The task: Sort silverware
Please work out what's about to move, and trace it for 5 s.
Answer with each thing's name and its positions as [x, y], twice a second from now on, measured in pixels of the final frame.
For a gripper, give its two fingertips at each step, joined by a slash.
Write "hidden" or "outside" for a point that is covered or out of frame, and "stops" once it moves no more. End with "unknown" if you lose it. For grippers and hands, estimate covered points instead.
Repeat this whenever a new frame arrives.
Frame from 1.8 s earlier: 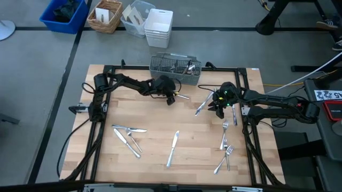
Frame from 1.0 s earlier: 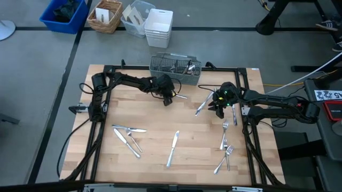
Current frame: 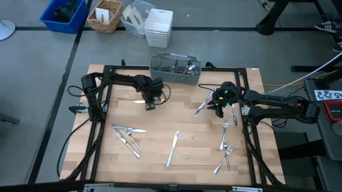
silver table knife: [151, 101] [139, 104] [131, 107] [131, 107] [132, 107] hidden [132, 106] hidden [132, 106] stops
robot's left gripper: [149, 101]/[149, 102] [138, 103]/[138, 104] [138, 106]/[138, 107] [151, 101]/[151, 101] [147, 102]/[147, 102] [148, 116]/[148, 116] [147, 127]/[148, 127] [141, 116]/[141, 116] [135, 111]/[135, 111] [135, 107]/[135, 107] [132, 108]/[132, 108]

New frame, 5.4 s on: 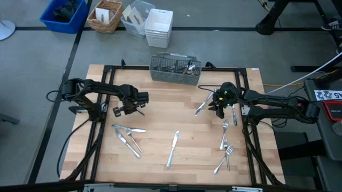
robot's left gripper: [130, 113]/[130, 113] [134, 114]/[134, 114] [134, 117]/[134, 117] [131, 118]/[131, 118] [132, 117]/[134, 117] [134, 115]/[139, 115] [131, 110]/[135, 108] [131, 106]/[134, 103] [131, 107]/[134, 104] stops

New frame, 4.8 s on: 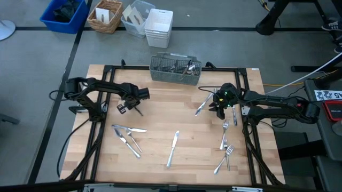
silver table knife: [132, 105] [134, 104] [145, 101] [153, 100] [159, 98] [164, 96] [169, 89] [167, 76] [157, 61] [153, 54] [156, 60]
robot's left gripper: [133, 107]/[134, 106] [135, 107]/[136, 106] [145, 103]/[146, 103] [153, 102]/[154, 101] [159, 100]/[160, 100] [164, 97]/[165, 97] [170, 89]/[170, 89] [167, 75]/[168, 75] [157, 58]/[158, 58] [152, 56]/[153, 56] [158, 64]/[159, 65]

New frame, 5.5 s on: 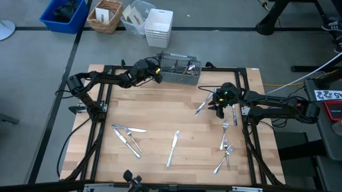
robot's left gripper: [159, 67]/[160, 68] [158, 65]/[162, 69] [156, 75]/[160, 79] [157, 96]/[159, 101] [158, 98]/[159, 103] [158, 98]/[159, 103] [158, 98]/[159, 103] [156, 100]/[157, 105] [156, 100]/[158, 105] [157, 103]/[158, 108] [155, 96]/[156, 101]
robot's right gripper: [208, 108]/[208, 105] [208, 109]/[208, 105] [204, 101]/[206, 99] [205, 99]/[206, 96] [215, 111]/[217, 108] [215, 115]/[216, 110] [215, 113]/[216, 109] [214, 113]/[215, 109] [214, 113]/[215, 109] [215, 111]/[215, 110] [211, 111]/[211, 111]

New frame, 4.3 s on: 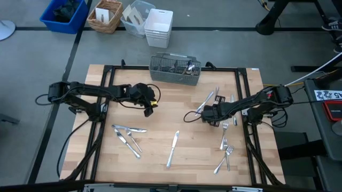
silver utensil: [205, 103] [205, 103] [204, 100] [195, 90] [186, 80] [176, 70] [174, 69] stops
silver table knife: [215, 102] [212, 103] [204, 102] stops
robot's left gripper: [156, 101]/[158, 106] [157, 101]/[158, 107] [150, 92]/[151, 98] [143, 93]/[144, 99] [142, 94]/[143, 99] [142, 94]/[143, 99] [142, 94]/[143, 99] [142, 94]/[143, 100] [141, 96]/[142, 100] [142, 95]/[143, 100] [144, 114]/[142, 119]
robot's right gripper: [215, 110]/[215, 110] [213, 110]/[213, 110] [205, 109]/[205, 109] [194, 93]/[194, 93] [180, 73]/[180, 72] [177, 69]/[177, 69] [173, 69]/[173, 69] [173, 69]/[174, 68] [173, 65]/[175, 62] [181, 59]/[182, 55] [189, 80]/[189, 76]

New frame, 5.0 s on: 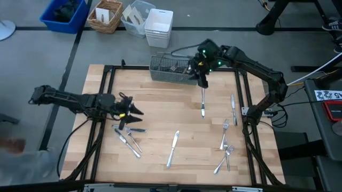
small silver fork: [134, 140] [134, 140] [134, 140] [134, 140] [133, 140] [131, 136] [136, 124] [146, 108] [156, 91] [162, 69] [160, 62]
robot's left gripper: [144, 114]/[142, 119] [126, 133]/[129, 134] [121, 130]/[126, 130] [123, 130]/[129, 130] [126, 129]/[131, 129] [128, 129]/[129, 129] [134, 131]/[134, 131] [146, 125]/[146, 125] [157, 93]/[157, 93] [155, 58]/[155, 58] [158, 55]/[158, 55]
robot's right gripper: [189, 80]/[189, 76] [187, 95]/[186, 90] [188, 98]/[186, 94] [197, 109]/[194, 105] [200, 115]/[197, 111] [203, 118]/[201, 114] [204, 117]/[201, 113] [204, 116]/[202, 113] [206, 109]/[204, 105] [203, 102]/[203, 98] [203, 100]/[206, 97]

